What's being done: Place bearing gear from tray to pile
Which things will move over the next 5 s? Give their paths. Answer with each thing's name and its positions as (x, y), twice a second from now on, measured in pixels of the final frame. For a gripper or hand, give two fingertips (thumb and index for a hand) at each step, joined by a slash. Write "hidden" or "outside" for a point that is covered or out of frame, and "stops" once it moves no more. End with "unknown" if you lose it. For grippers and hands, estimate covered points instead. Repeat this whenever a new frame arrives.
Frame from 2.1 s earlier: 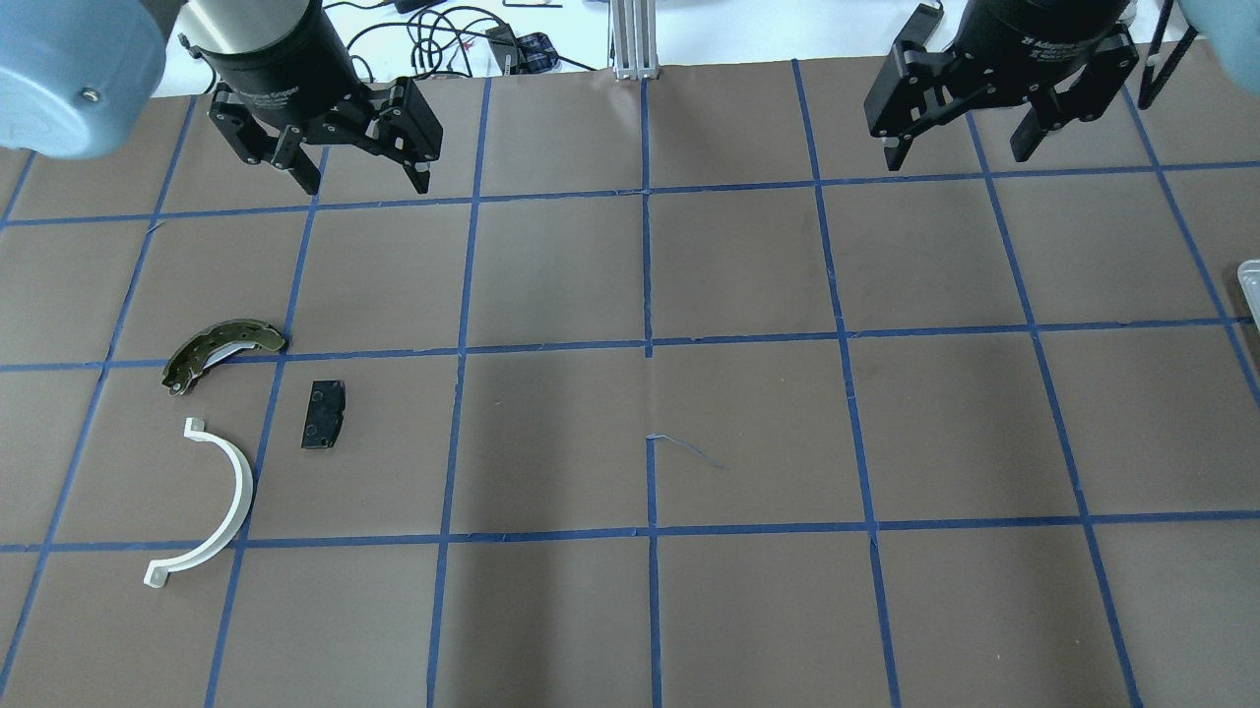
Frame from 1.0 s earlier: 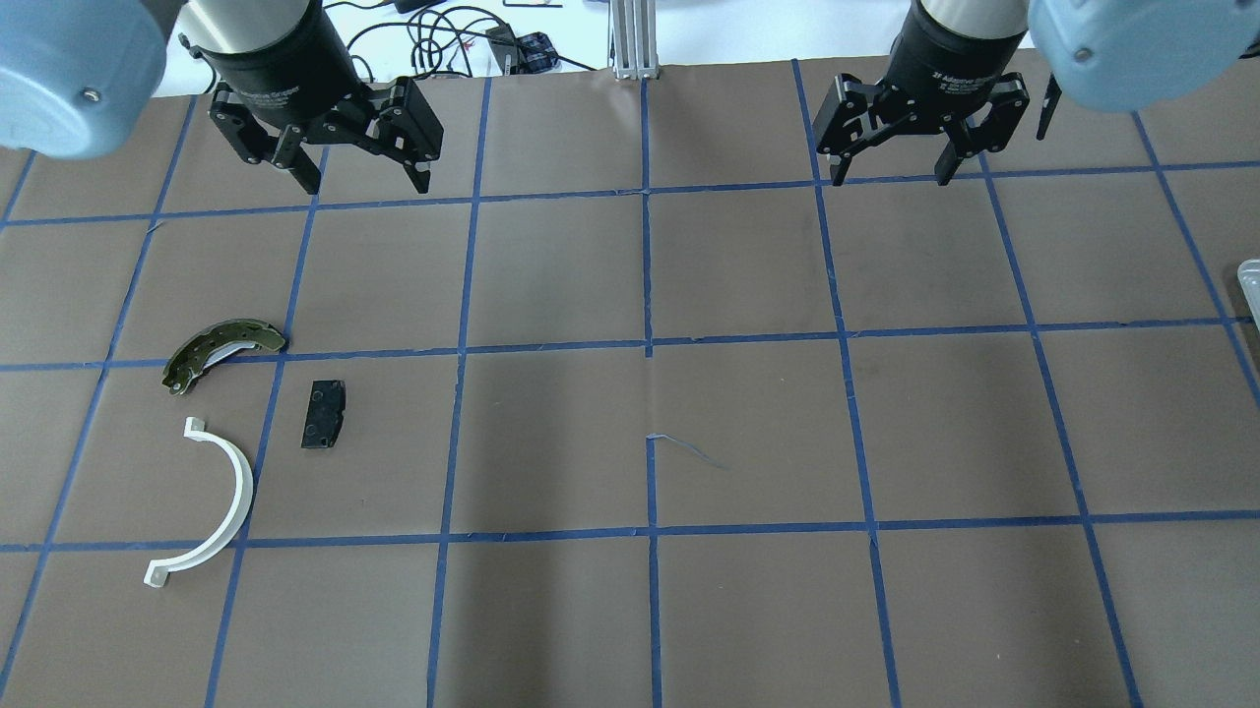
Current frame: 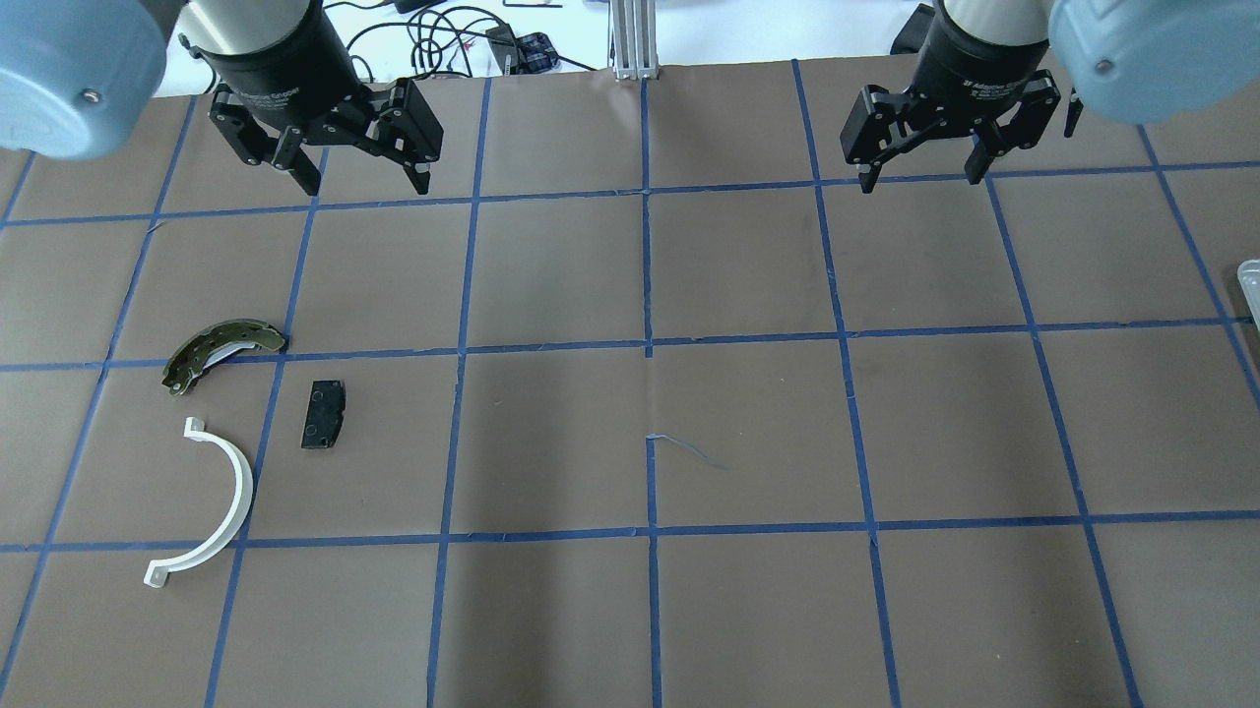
robot's right gripper: (870, 184)/(969, 177) (871, 184)/(970, 177) (876, 179)/(975, 173) (1023, 160)/(1125, 160) (1204, 204)/outside outside outside outside outside outside outside

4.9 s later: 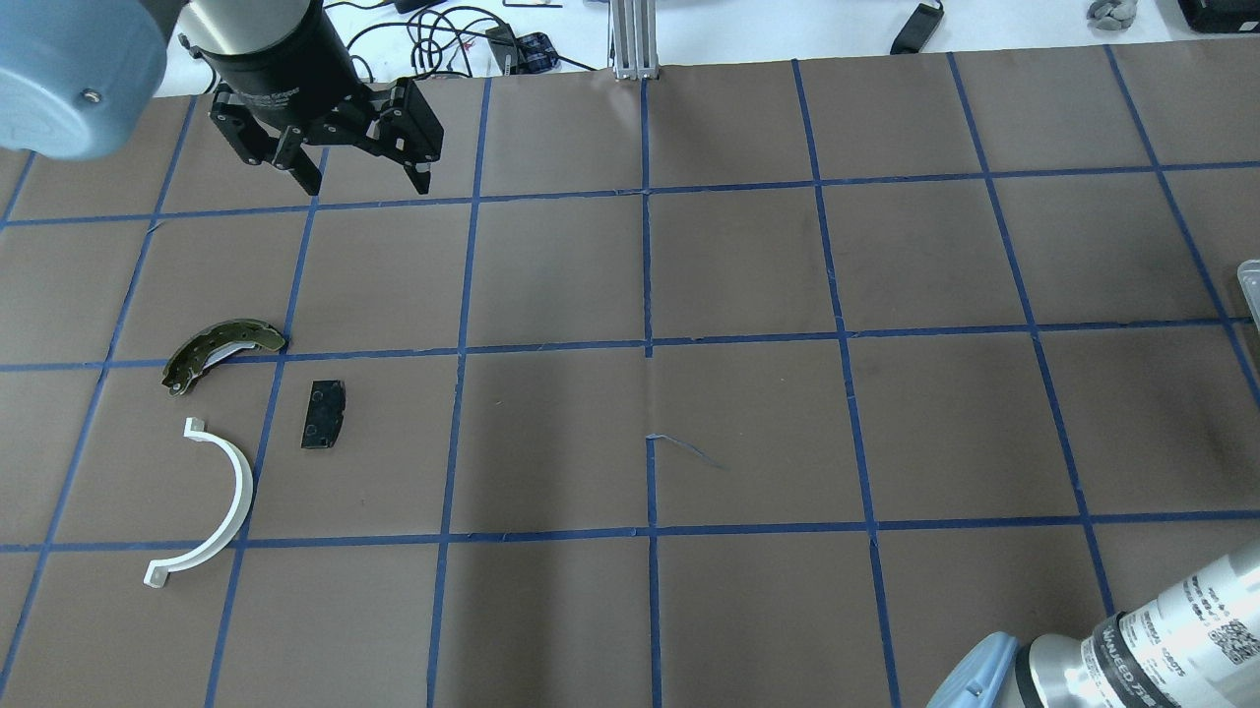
small black bearing gear: hidden hidden hidden hidden hidden hidden hidden hidden hidden (747, 297) (665, 335)
robot's right gripper: outside outside outside outside outside outside outside (1143, 255)/(1163, 253) (896, 263)/(915, 262) (737, 295)/(757, 295) (652, 342)/(671, 342)

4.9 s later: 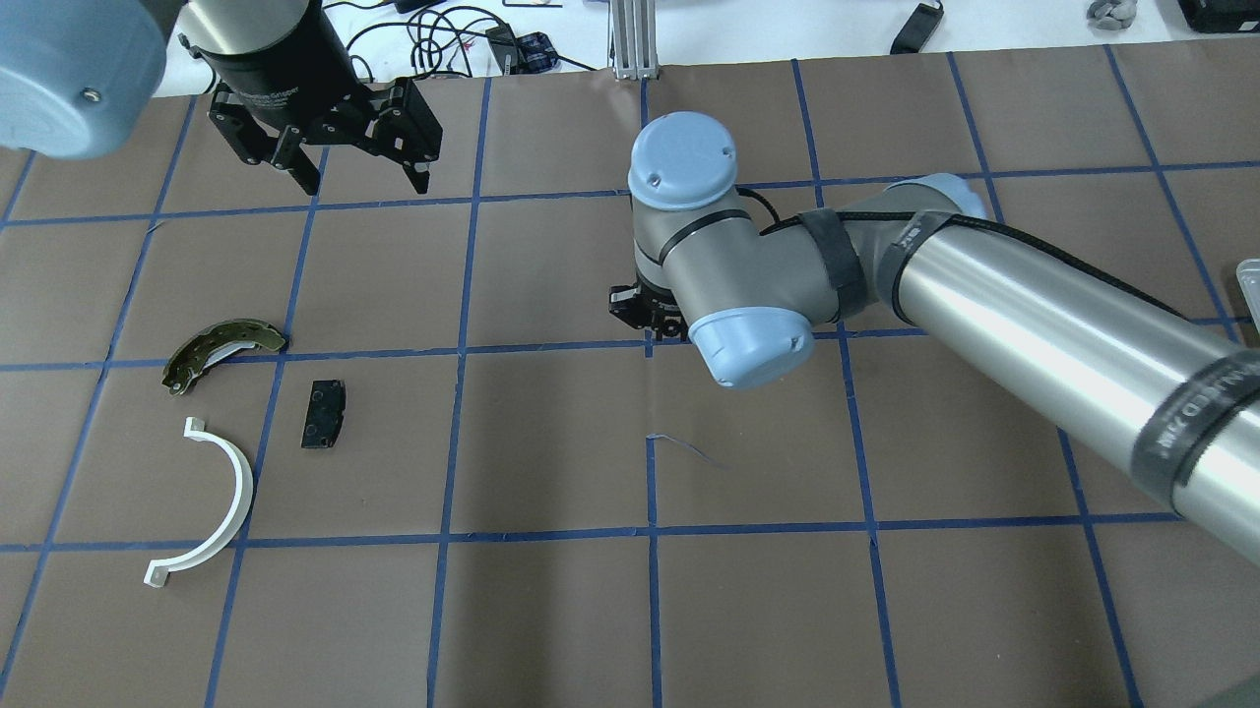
small black bearing gear: (669, 332) (641, 351) (630, 358) stops
robot's left gripper: (319, 189)/(419, 187) (319, 189)/(419, 187) (319, 189)/(419, 187) (324, 189)/(423, 187) (369, 207)/(462, 202) (487, 253)/(568, 249) (561, 333)/(633, 331) (580, 358)/(649, 357) (593, 357)/(658, 354) (600, 355)/(660, 353) (622, 360)/(646, 359)
robot's right gripper: (661, 335)/(680, 335) (635, 357)/(654, 358) (626, 349)/(681, 349) (739, 282)/(812, 267) (971, 245)/(1058, 232) (1161, 270)/(1245, 271) outside outside outside outside outside

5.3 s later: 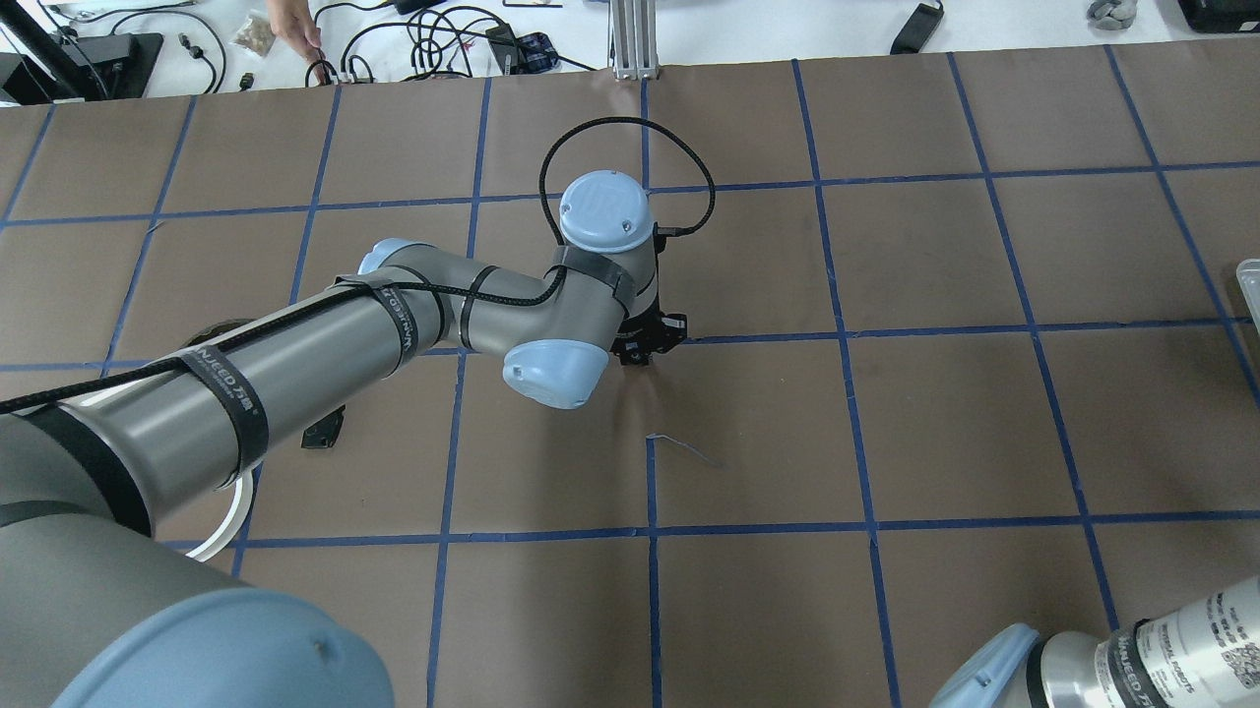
small black bearing gear: (630, 358) (600, 315) (509, 275) (385, 266) (310, 313) (258, 376) (264, 401) stops
small black bearing gear: hidden hidden hidden hidden hidden hidden (764, 299) hidden (616, 397) stops
human hand: (317, 41)/(319, 61) outside (417, 8)/(404, 14) outside outside outside outside outside outside outside outside
robot's left gripper: (625, 358)/(642, 358) (617, 321)/(634, 320) (509, 278)/(527, 278) (367, 267)/(385, 267) (249, 320)/(266, 321) (254, 377)/(270, 378) (260, 403)/(276, 404) (231, 393)/(289, 397) (223, 374)/(290, 377) (235, 357)/(301, 358) (320, 345)/(389, 344)
robot's right gripper: outside outside outside outside (1201, 273)/(1222, 269) (965, 250)/(985, 248) (766, 294)/(786, 294) (652, 362)/(671, 363) (611, 386)/(633, 387) (609, 364)/(669, 363) (747, 269)/(824, 265)

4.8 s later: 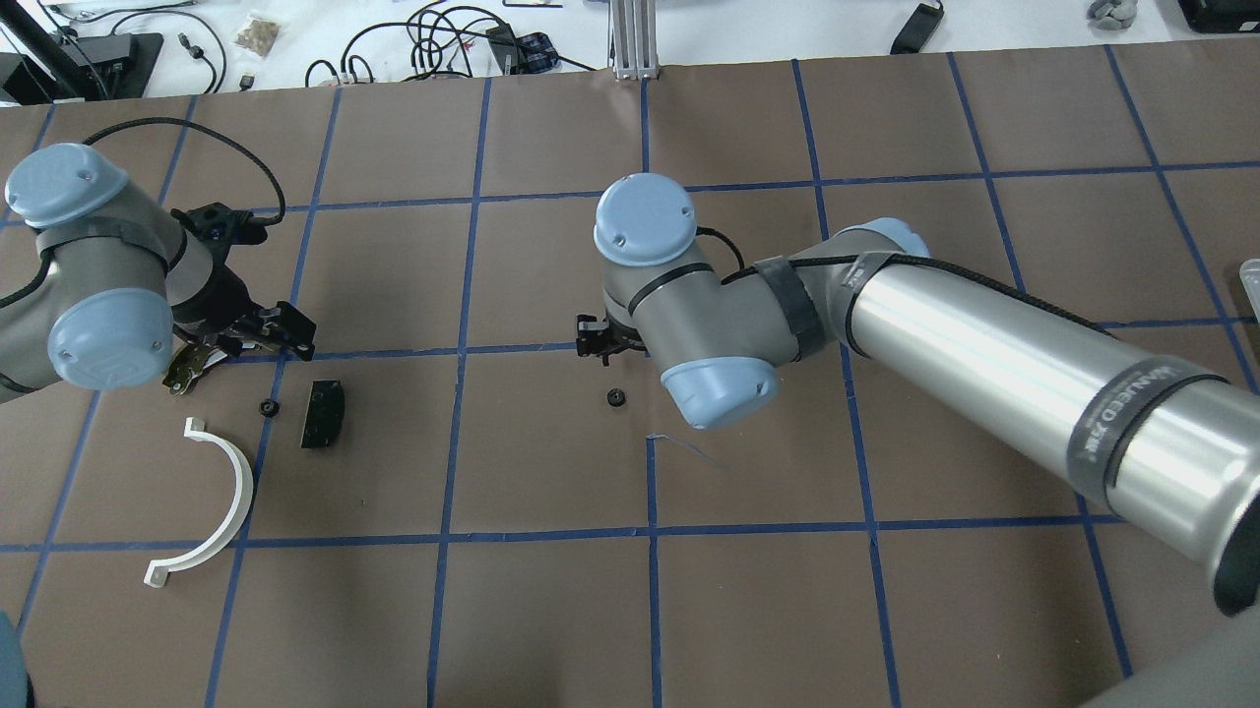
small black bearing gear: (616, 397) (616, 397) (616, 397) (616, 397) (616, 397) (616, 397) (616, 397) (616, 397) (620, 400) (620, 390) (593, 373)
robot's left gripper: (271, 348)/(339, 349) (391, 351)/(462, 348) (502, 374)/(576, 373) (556, 389)/(629, 388) (570, 391)/(641, 388) (576, 403)/(646, 400) (583, 411)/(648, 407) (598, 409)/(646, 406) (611, 406)/(635, 404) (611, 396)/(632, 395) (561, 361)/(583, 360)
robot's right gripper: (673, 311)/(747, 304) (818, 202)/(905, 202) (818, 157)/(924, 149) (858, 190)/(965, 175) (888, 171)/(995, 165) (890, 178)/(998, 174) (891, 179)/(999, 176) (888, 180)/(996, 176) (888, 181)/(996, 177) (885, 189)/(993, 184) (885, 191)/(992, 187)

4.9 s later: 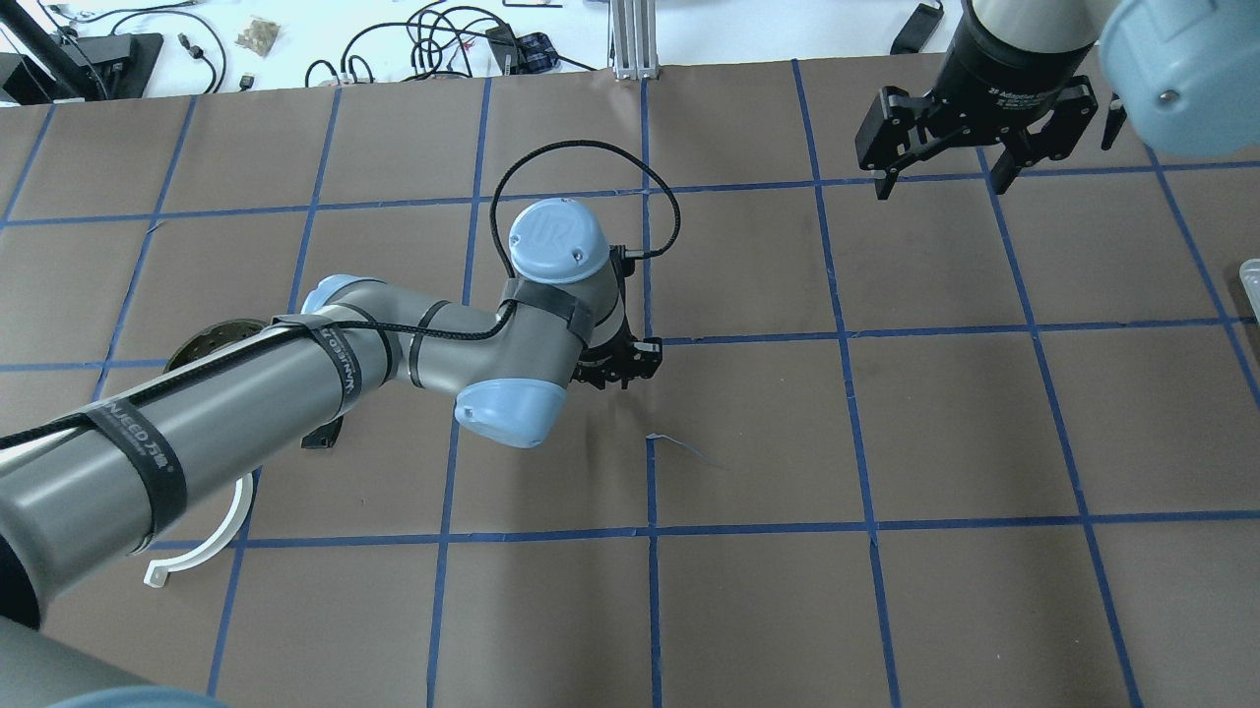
small black bearing gear: (612, 380) (488, 338) (371, 360) (283, 400) (266, 419) stops
robot's left gripper: (575, 367)/(596, 366) (466, 340)/(487, 341) (354, 357)/(375, 360) (279, 402)/(298, 407) (253, 422)/(273, 427) (235, 414)/(291, 425) (250, 357)/(320, 365) (299, 263)/(386, 265) (321, 236)/(418, 243) stops

